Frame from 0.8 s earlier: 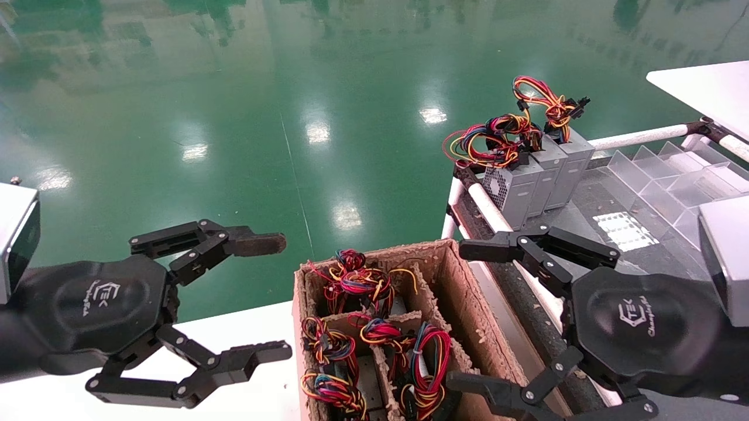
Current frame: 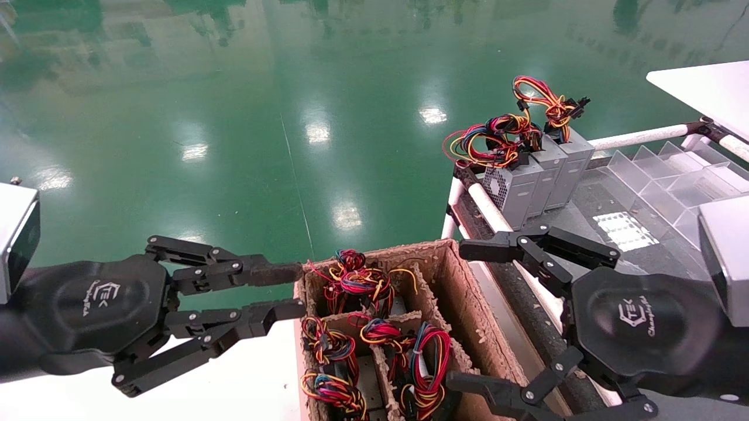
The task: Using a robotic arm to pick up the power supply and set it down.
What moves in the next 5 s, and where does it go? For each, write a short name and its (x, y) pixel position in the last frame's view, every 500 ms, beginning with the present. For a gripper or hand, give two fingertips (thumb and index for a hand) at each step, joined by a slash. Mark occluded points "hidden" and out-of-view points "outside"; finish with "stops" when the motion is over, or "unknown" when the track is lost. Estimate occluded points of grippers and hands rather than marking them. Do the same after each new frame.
grey power supply with coloured cables: hidden hidden hidden hidden hidden hidden hidden (373, 395) (488, 295) (646, 242) (611, 218)
robot's left gripper: (301, 316)/(300, 263) (304, 295)/(304, 281) (304, 293)/(304, 283) (302, 311)/(301, 267) (291, 339)/(291, 247) (281, 356)/(282, 237) stops
robot's right gripper: (452, 378)/(458, 274) (452, 378)/(458, 274) (449, 385)/(457, 287) outside/(410, 406) outside outside outside (379, 404)/(380, 393) (532, 224)/(533, 215) (676, 139)/(680, 133) (660, 133)/(665, 129)

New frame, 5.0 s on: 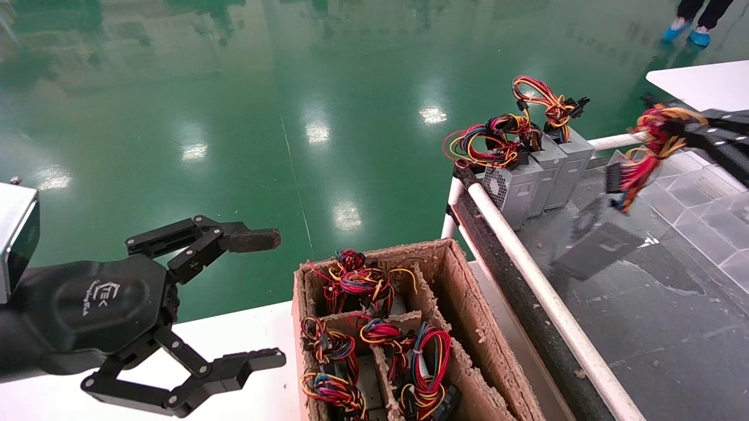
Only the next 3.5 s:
grey power supply with coloured cables: (611, 218) (581, 211) (551, 204) (531, 201) (526, 204) stops
person's hand: outside outside outside outside outside (671, 37)/(689, 44) (675, 59)/(695, 63) outside
robot's right gripper: (660, 133)/(665, 129) (584, 135)/(587, 131) (554, 121)/(557, 118) (551, 117)/(554, 113) (558, 110)/(565, 102) (564, 95)/(585, 77) (544, 125)/(574, 90) (513, 180)/(539, 129)

